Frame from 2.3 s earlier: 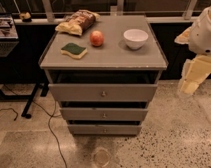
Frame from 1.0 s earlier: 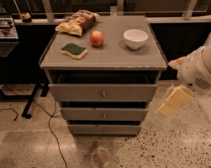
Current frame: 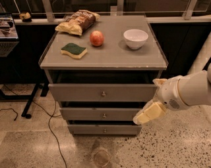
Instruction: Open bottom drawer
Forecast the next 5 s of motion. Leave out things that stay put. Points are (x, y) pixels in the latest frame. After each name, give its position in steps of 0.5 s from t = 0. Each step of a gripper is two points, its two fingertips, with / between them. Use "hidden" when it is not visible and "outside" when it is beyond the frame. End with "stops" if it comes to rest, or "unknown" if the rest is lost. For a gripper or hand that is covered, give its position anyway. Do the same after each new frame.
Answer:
robot gripper with yellow fingers: (135, 121)/(154, 81) (131, 128)/(154, 90) (126, 135)/(154, 102) (125, 138)/(151, 111) (124, 139)/(149, 115) (123, 140)/(148, 116) (121, 142)/(147, 119) (121, 143)/(145, 122) (120, 143)/(142, 126) (120, 144)/(142, 127) (119, 147)/(142, 129)

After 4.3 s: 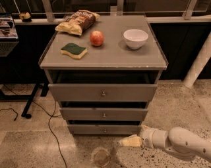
robot gripper with yellow fingers: (120, 143)/(142, 126) (120, 146)/(142, 128) (118, 148)/(140, 130) (117, 148)/(137, 132) (116, 148)/(136, 134) (115, 148)/(135, 135) (114, 148)/(132, 134) (112, 147)/(130, 134) (112, 144)/(129, 134) (112, 142)/(128, 133) (112, 140)/(126, 133)

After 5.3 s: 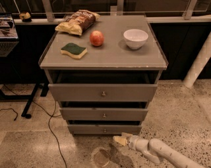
robot gripper with yellow fingers: (114, 138)/(122, 134) (117, 136)/(120, 134) (119, 135)/(120, 134) (121, 132)/(122, 130) (123, 127)/(125, 125) (122, 126)/(124, 124) (122, 122)/(124, 120) (121, 122)/(123, 120) (121, 122)/(123, 121) (121, 123)/(123, 122) (123, 123)/(124, 122)

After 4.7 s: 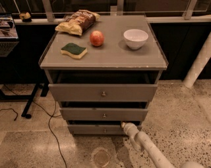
gray wooden drawer: (104, 119) (104, 120) (104, 120) (104, 120) (104, 121) (104, 121) (104, 122) (104, 123) (104, 125) (104, 126) (104, 128)
robot gripper with yellow fingers: (122, 123)/(123, 122) (123, 123)/(125, 122) (125, 123)/(127, 122) (125, 123)/(127, 122) (125, 124)/(127, 123) (125, 124)/(126, 123) (125, 125)/(126, 124) (126, 126)/(127, 125) (126, 127)/(128, 126) (126, 128)/(127, 127) (126, 130)/(127, 129)

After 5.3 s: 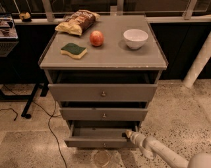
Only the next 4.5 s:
gray wooden drawer: (104, 130) (104, 132) (104, 133) (104, 134) (104, 136) (104, 139) (104, 141) stops
robot gripper with yellow fingers: (126, 132)/(127, 130) (127, 134)/(129, 132) (129, 136)/(130, 134) (128, 137)/(129, 136) (127, 139)/(128, 138) (127, 142)/(128, 141) (127, 145)/(128, 143) (128, 145)/(130, 143) (133, 143)/(134, 142) (132, 142)/(133, 141)

